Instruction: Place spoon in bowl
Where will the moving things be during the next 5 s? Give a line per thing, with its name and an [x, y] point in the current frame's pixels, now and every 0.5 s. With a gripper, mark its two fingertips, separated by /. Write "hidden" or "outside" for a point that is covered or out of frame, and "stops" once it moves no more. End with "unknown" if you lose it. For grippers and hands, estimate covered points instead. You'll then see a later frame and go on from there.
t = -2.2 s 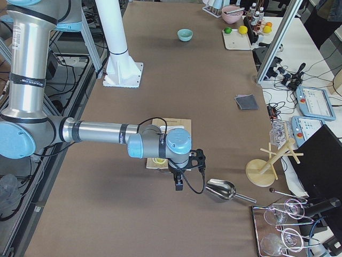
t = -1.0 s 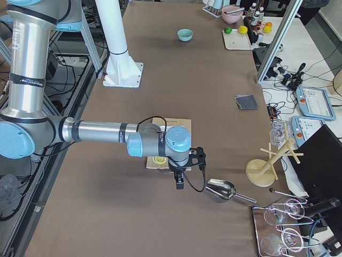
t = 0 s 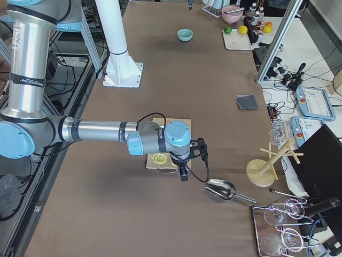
light green bowl: [185, 35] [185, 35] [185, 35] [186, 36] [190, 39] [194, 42] [192, 51] [189, 63] [186, 70] [184, 74] [184, 75]
left gripper: [185, 181]/[184, 177] [184, 178]/[184, 173] [183, 174]/[183, 170] [183, 169]/[182, 165] [184, 157]/[183, 153] [184, 146]/[184, 142] [182, 139]/[182, 135] [178, 134]/[178, 130] [177, 131]/[177, 128] stops
right gripper: [190, 10]/[190, 8] [189, 18]/[189, 16] [187, 26]/[187, 24] [187, 33]/[187, 31] [190, 36]/[190, 34] [193, 39]/[193, 37] [191, 48]/[191, 46] [187, 59]/[187, 57] [185, 65]/[185, 64] [183, 69]/[183, 68] [183, 71]/[183, 69]

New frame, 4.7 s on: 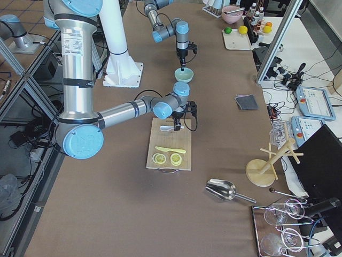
white spoon: [170, 128] [170, 128] [172, 123] [177, 109] [183, 95] [185, 85] [187, 76] [188, 74] [188, 75] stops
left gripper: [177, 131]/[177, 127] [177, 130]/[177, 127] [179, 124]/[179, 122] [183, 110]/[183, 108] [188, 97]/[188, 94] [190, 87]/[190, 85] [191, 78]/[191, 76] [193, 78]/[193, 76] [194, 82]/[194, 80] [195, 87]/[195, 85] [193, 111]/[193, 108]
right gripper: [183, 71]/[183, 69] [183, 71]/[183, 69] [185, 67]/[185, 64] [191, 52]/[191, 49] [196, 39]/[196, 36] [196, 33]/[196, 30] [197, 27]/[197, 24] [197, 24]/[197, 22] [197, 23]/[197, 20] [197, 21]/[197, 19] outside

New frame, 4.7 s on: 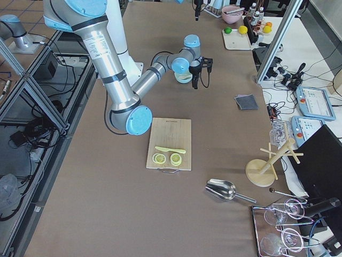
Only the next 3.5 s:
left gripper: [195, 89]/[195, 86] [192, 123]/[192, 120] [190, 157]/[189, 154] [187, 183]/[186, 179] [182, 185]/[182, 181] [178, 186]/[178, 182] stops

